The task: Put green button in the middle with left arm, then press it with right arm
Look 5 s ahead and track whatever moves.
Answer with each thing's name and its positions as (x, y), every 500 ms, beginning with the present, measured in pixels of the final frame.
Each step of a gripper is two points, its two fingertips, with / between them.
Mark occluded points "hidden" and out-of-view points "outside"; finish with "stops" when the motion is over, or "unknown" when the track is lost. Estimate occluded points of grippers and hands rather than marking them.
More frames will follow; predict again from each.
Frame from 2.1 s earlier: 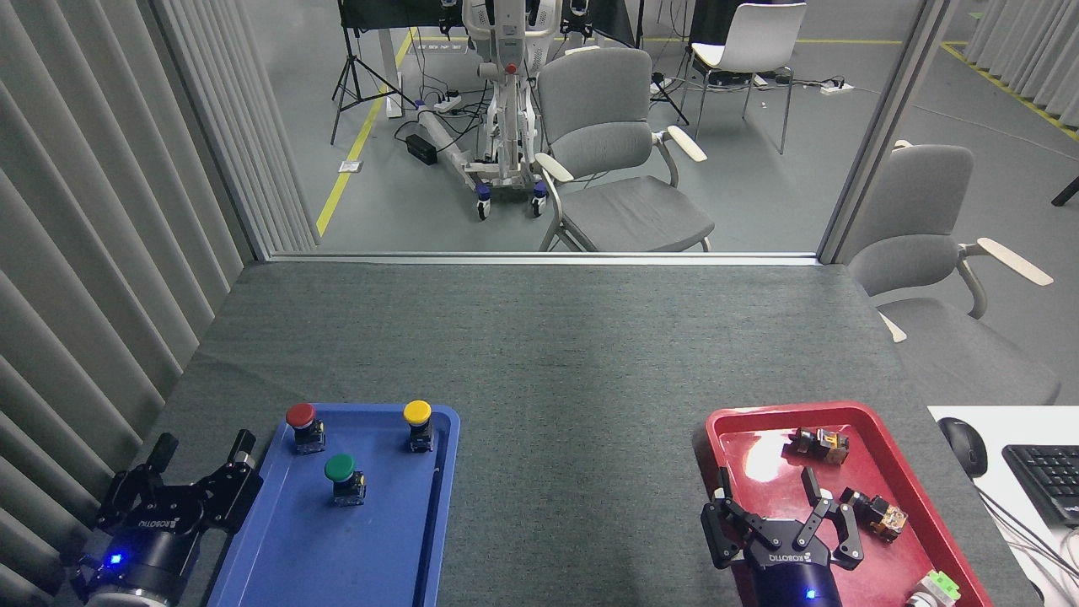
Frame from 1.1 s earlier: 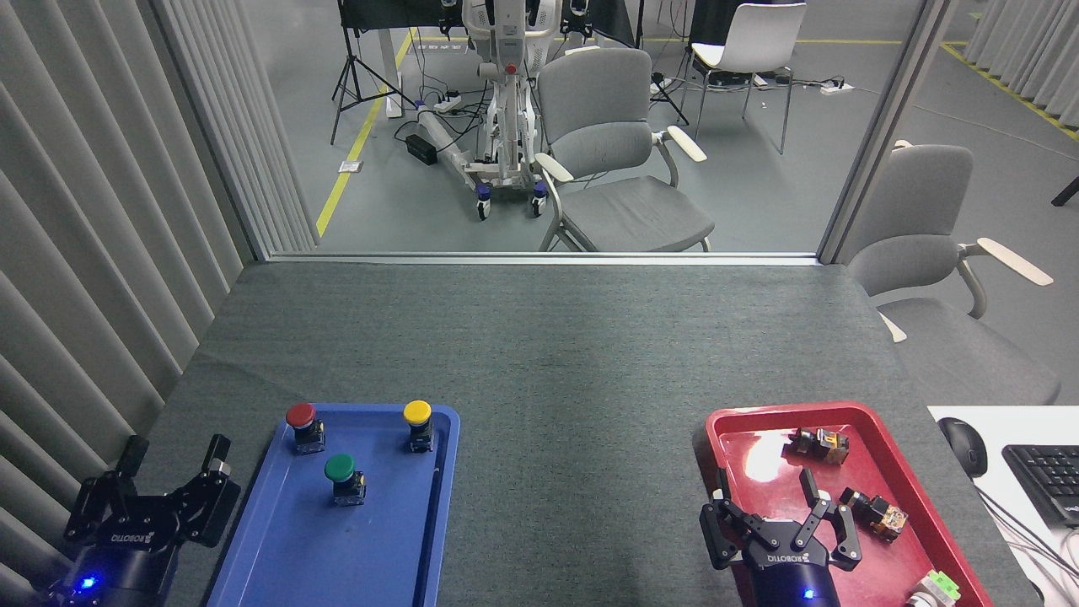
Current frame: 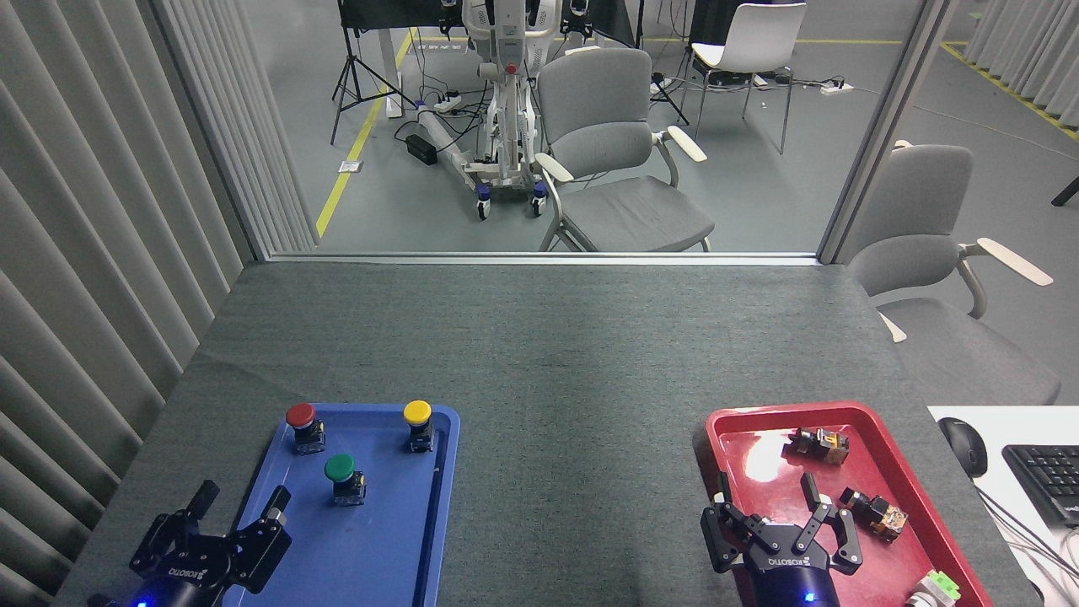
green push button: (346, 479) (346, 479) (346, 479) (346, 479) (346, 479) (346, 479) (348, 478) (356, 470) (437, 474) (576, 491) (606, 478)
robot's left gripper: (216, 479)/(281, 484) (228, 498)/(295, 501) (254, 493)/(320, 492) (294, 501)/(356, 503) (304, 481)/(365, 483) (311, 482)/(368, 483) (340, 468)/(380, 468) (357, 468)/(360, 468) (430, 433)/(430, 433) (628, 483)/(628, 483) (613, 454)/(613, 454)

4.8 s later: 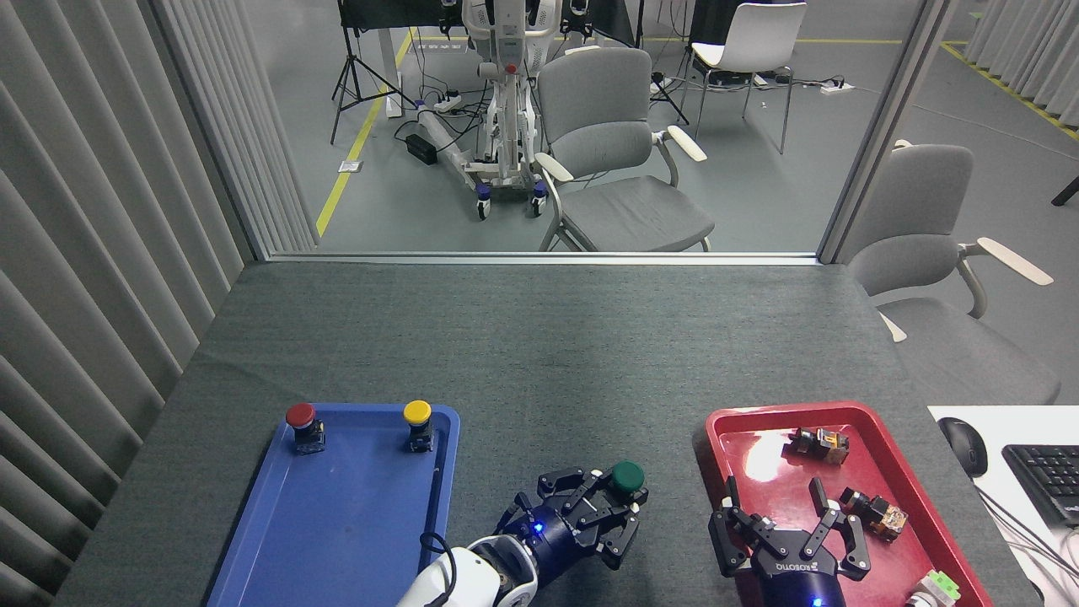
green push button: (625, 487) (579, 466) (568, 475) (565, 480) (555, 479) stops
robot's left gripper: (635, 471)/(635, 471) (585, 450)/(588, 451) (567, 456)/(587, 467) (541, 459)/(595, 487) (530, 456)/(584, 483) (452, 444)/(508, 472) (251, 432)/(319, 447) (223, 432)/(289, 442) stops
robot's right gripper: (810, 480)/(732, 479) (811, 480)/(734, 479) (814, 480)/(737, 480) (810, 482)/(734, 482) (805, 474)/(728, 474) (767, 460)/(694, 465) (672, 433)/(626, 445) (571, 446)/(566, 448) (549, 451)/(545, 453) (555, 456)/(549, 458) (560, 444)/(552, 447)

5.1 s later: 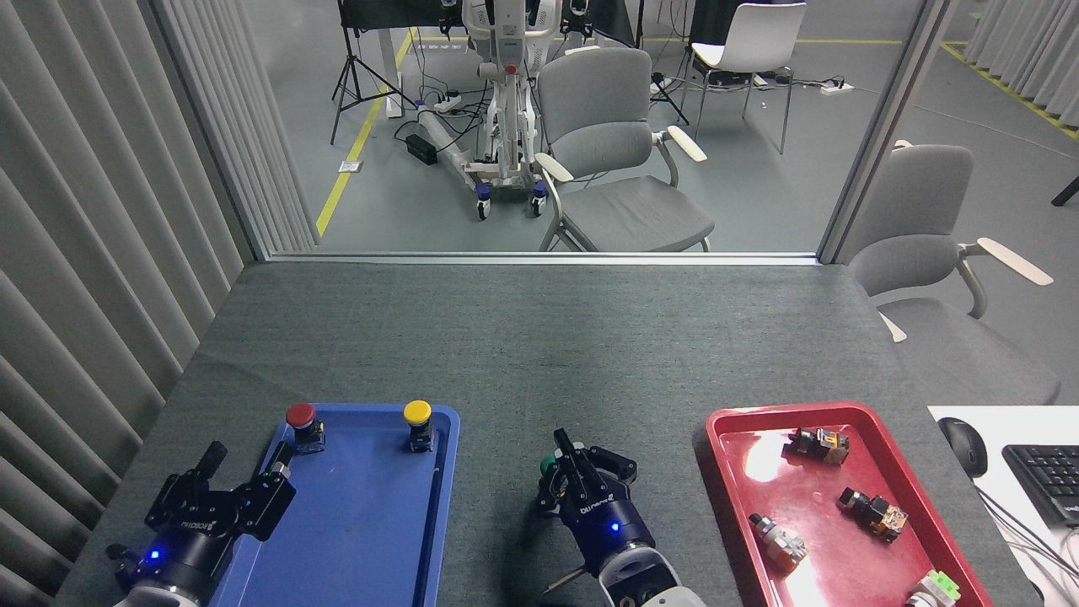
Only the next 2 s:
robot's left gripper: (224, 440)/(284, 440) (235, 438)/(295, 441) (242, 414)/(301, 419) (238, 411)/(298, 416) (247, 414)/(305, 421)
robot's right gripper: (563, 428)/(556, 430) (617, 408)/(602, 411) (737, 449)/(668, 455) (757, 465)/(685, 470) (771, 464)/(698, 467)

